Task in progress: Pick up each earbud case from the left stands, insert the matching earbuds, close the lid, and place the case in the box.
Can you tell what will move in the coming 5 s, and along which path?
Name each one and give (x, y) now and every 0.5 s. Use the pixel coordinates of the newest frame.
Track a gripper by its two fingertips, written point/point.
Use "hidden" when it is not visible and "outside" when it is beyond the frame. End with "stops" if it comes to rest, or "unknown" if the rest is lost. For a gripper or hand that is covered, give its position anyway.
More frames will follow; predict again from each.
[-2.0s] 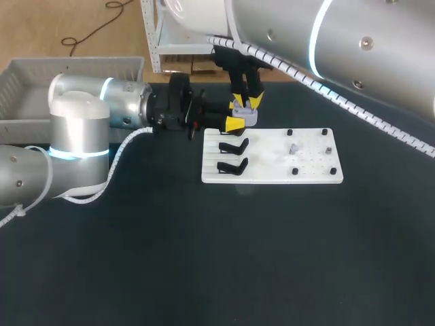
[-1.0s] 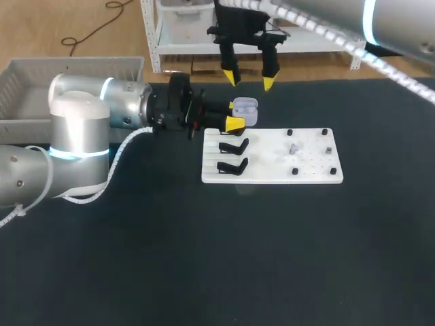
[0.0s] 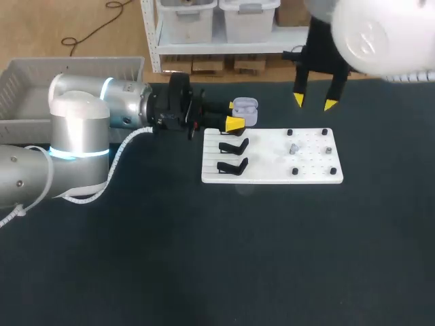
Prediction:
robot's right gripper: (304, 105)/(325, 109) (301, 112)/(335, 126) (301, 111)/(340, 129) (297, 114)/(333, 129) (296, 134)/(313, 139) (291, 143)/(308, 147) (289, 147)/(304, 151) (291, 147)/(302, 150) (290, 150)/(302, 153) stops

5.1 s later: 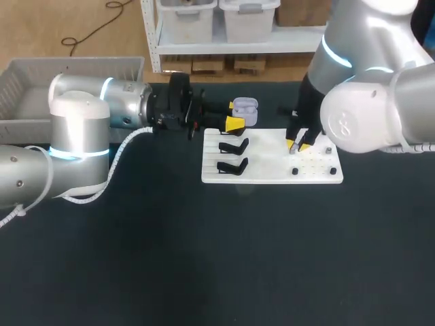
lavender earbud: (294, 147) (306, 119) (307, 82) (304, 74) (291, 62) (265, 80) (250, 93) (247, 98) (244, 102) (242, 105) (242, 105)
robot's right gripper: (292, 148)/(299, 149) (304, 121)/(311, 123) (303, 80)/(310, 82) (302, 77)/(309, 79) (289, 60)/(297, 61) (259, 82)/(267, 82) (246, 98)/(254, 98) (242, 103)/(249, 102) (238, 105)/(245, 104) stops

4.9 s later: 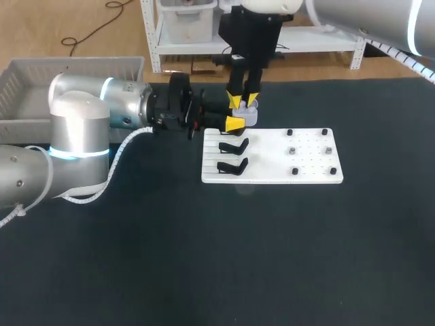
lavender earbud case: (245, 112) (245, 112) (245, 112) (245, 112) (245, 112) (245, 112) (245, 112) (245, 112) (245, 113) (244, 113) (224, 104)
robot's right gripper: (238, 107)/(244, 106) (238, 107)/(244, 106) (237, 107)/(244, 106) (237, 109)/(244, 108) (225, 99)/(249, 96) (240, 64)/(282, 68) (251, 76)/(293, 82) (253, 94)/(295, 98) (251, 101)/(293, 105) (247, 84)/(289, 91) (261, 58)/(305, 66)

